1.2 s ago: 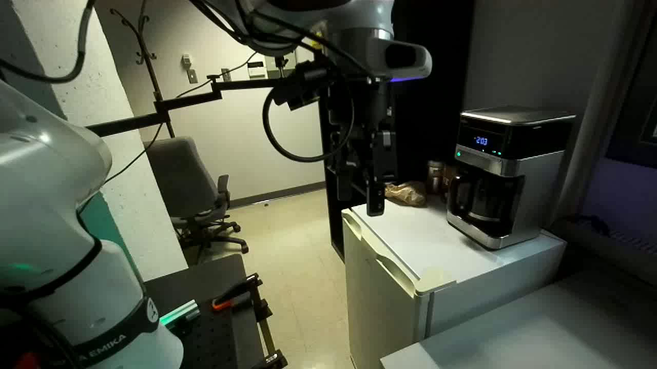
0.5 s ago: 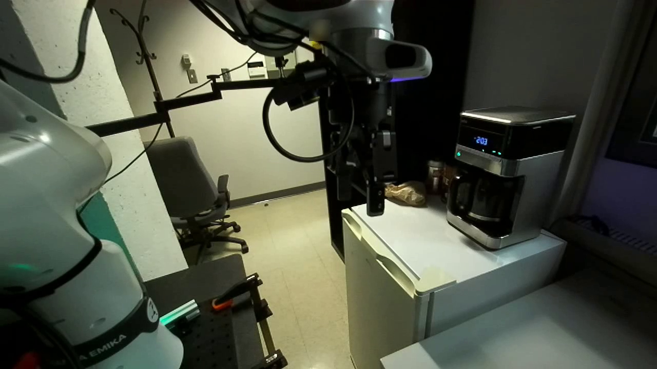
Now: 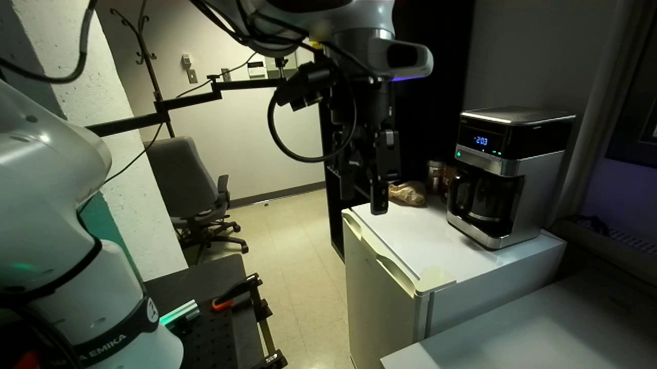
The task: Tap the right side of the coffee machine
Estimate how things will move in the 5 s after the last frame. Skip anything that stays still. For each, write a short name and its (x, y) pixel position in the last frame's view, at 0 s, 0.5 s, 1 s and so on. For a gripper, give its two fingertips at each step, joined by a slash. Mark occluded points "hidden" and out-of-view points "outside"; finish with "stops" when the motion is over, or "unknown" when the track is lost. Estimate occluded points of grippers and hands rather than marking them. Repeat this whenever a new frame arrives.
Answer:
gripper: (380, 215)/(351, 201) (423, 202)/(384, 194) (452, 190)/(419, 189) (457, 181)/(452, 182) (463, 174)/(463, 174) (471, 165)/(470, 165) (480, 157)/(479, 157) (483, 160)/(483, 160) (484, 162)/(484, 162) (491, 161)/(491, 161) (494, 162)/(494, 162)

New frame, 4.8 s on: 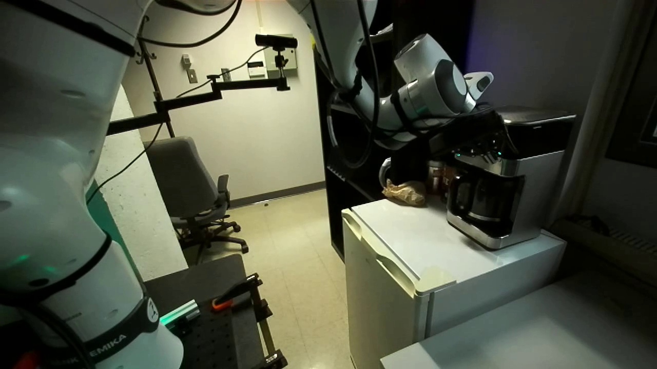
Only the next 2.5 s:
gripper: (493, 161)/(493, 161) (495, 162)/(494, 162) (497, 163)/(497, 163) (497, 163)/(496, 163) (489, 163)/(488, 163) (468, 162)/(468, 162)

